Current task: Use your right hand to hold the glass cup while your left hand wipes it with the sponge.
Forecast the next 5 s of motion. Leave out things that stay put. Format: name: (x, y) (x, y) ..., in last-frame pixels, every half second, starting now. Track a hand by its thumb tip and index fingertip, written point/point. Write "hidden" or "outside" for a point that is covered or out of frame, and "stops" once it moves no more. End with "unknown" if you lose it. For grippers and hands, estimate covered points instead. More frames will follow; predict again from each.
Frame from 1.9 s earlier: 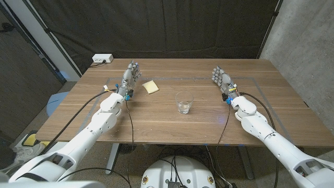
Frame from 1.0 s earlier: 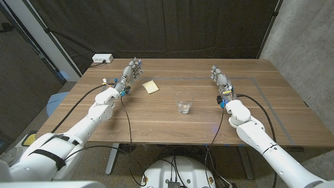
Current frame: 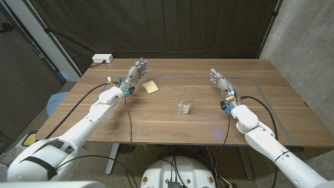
clear glass cup: (184, 102) (184, 102) (184, 102) (184, 102) (184, 102) (184, 102) (184, 102) (184, 102) (184, 102) (183, 100) (172, 96)
right robot hand: (213, 69)/(211, 70) (208, 73)/(210, 73) (202, 80)/(207, 75) (197, 87)/(206, 79) (192, 93)/(203, 82) (186, 98)/(198, 84) (180, 103)/(194, 85) (177, 106)/(190, 87) (176, 106)/(189, 86) (176, 104)/(188, 87) (174, 105)/(184, 92)

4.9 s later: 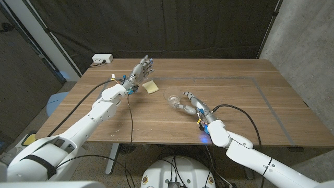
clear glass cup: (173, 97) (169, 92) (168, 92) (167, 92) (166, 92) (164, 92) (163, 92) (165, 92) (171, 90) (178, 87) (183, 84)
left robot hand: (147, 55)/(152, 60) (148, 55)/(152, 59) (146, 55)/(151, 59) (145, 55)/(151, 59) (144, 55)/(150, 59) (143, 55)/(149, 59) (143, 55)/(149, 59) (143, 54)/(149, 59) (144, 54)/(149, 59) (146, 56)/(148, 60) (149, 64)/(146, 63)
right robot hand: (174, 105)/(184, 93) (172, 104)/(184, 90) (166, 102)/(178, 86) (163, 101)/(175, 84) (160, 99)/(171, 82) (157, 97)/(168, 81) (156, 95)/(165, 83) (158, 93)/(166, 83) (164, 90)/(173, 81) (171, 86)/(181, 78) (176, 84)/(186, 76)

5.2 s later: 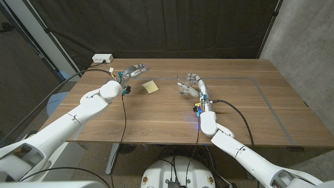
pale yellow sponge: (151, 87) (151, 87) (151, 87) (151, 87) (151, 87) (151, 87) (149, 86) (146, 86) (146, 85) (152, 82) (158, 78)
left robot hand: (150, 68)/(145, 65) (149, 76)/(142, 70) (149, 80)/(142, 72) (152, 83)/(146, 75) (153, 85)/(147, 77) (151, 87)/(148, 78) (149, 86)/(147, 80) (147, 86)/(145, 81) (147, 84)/(145, 81) (152, 81)/(150, 78) (158, 78)/(155, 74)

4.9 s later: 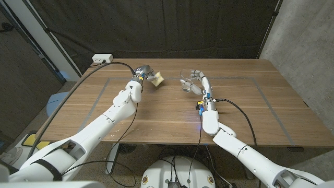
clear glass cup: (187, 80) (187, 79) (188, 78) (189, 78) (190, 78) (190, 76) (189, 73) stops
pale yellow sponge: (157, 79) (163, 75) (168, 73) (172, 72) (177, 72) (180, 72) (182, 72) (182, 73) (182, 71) (182, 70) (182, 66)
left robot hand: (157, 78)/(154, 75) (163, 74)/(160, 71) (169, 72)/(166, 69) (173, 71)/(170, 68) (177, 71)/(175, 68) (178, 71)/(178, 68) (179, 72)/(180, 68) (180, 71)/(181, 68) (179, 69)/(180, 67) (179, 68)/(180, 65) (179, 65)/(180, 62)
right robot hand: (181, 80)/(191, 71) (181, 79)/(191, 70) (181, 79)/(192, 70) (182, 78)/(193, 71) (184, 78)/(194, 71) (184, 74)/(194, 68) (182, 72)/(192, 64) (182, 72)/(190, 63) (182, 70)/(192, 63) (183, 72)/(194, 65) (182, 73)/(193, 67)

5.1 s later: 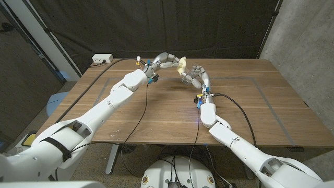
clear glass cup: (188, 74) (187, 73) (188, 71) (188, 70) (189, 69) (191, 70) (193, 72) (193, 75) (191, 78) (190, 81) (188, 83)
pale yellow sponge: (182, 66) (181, 67) (181, 73) (180, 76) (177, 79) (169, 81) (161, 84) (156, 87) stops
left robot hand: (179, 64)/(180, 61) (178, 65)/(180, 62) (178, 71)/(179, 68) (178, 74)/(178, 71) (176, 77)/(176, 74) (168, 79)/(167, 76) (161, 83)/(159, 79) (157, 86)/(156, 82) (155, 87)/(154, 84) (154, 89)/(154, 85) (157, 88)/(157, 83)
right robot hand: (182, 74)/(193, 67) (181, 73)/(192, 66) (182, 70)/(192, 64) (182, 70)/(192, 63) (182, 69)/(192, 63) (184, 70)/(194, 63) (185, 72)/(196, 65) (185, 75)/(196, 68) (184, 79)/(195, 71) (183, 82)/(193, 74) (181, 85)/(192, 76)

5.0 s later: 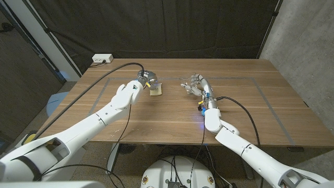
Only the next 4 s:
clear glass cup: (188, 83) (188, 86) (189, 87) (192, 88) stops
left robot hand: (157, 88)/(157, 83) (160, 87)/(159, 78) (162, 86)/(160, 74) (163, 84)/(161, 73) (163, 83)/(161, 71) (163, 82)/(161, 71) (163, 81)/(160, 70) (160, 79)/(157, 68) (157, 78)/(154, 66)
right robot hand: (181, 85)/(192, 76) (181, 87)/(191, 79) (182, 88)/(192, 81) (184, 87)/(195, 82) (186, 86)/(199, 82) (186, 87)/(202, 79) (185, 87)/(203, 77) (187, 80)/(203, 71) (189, 72)/(204, 65)

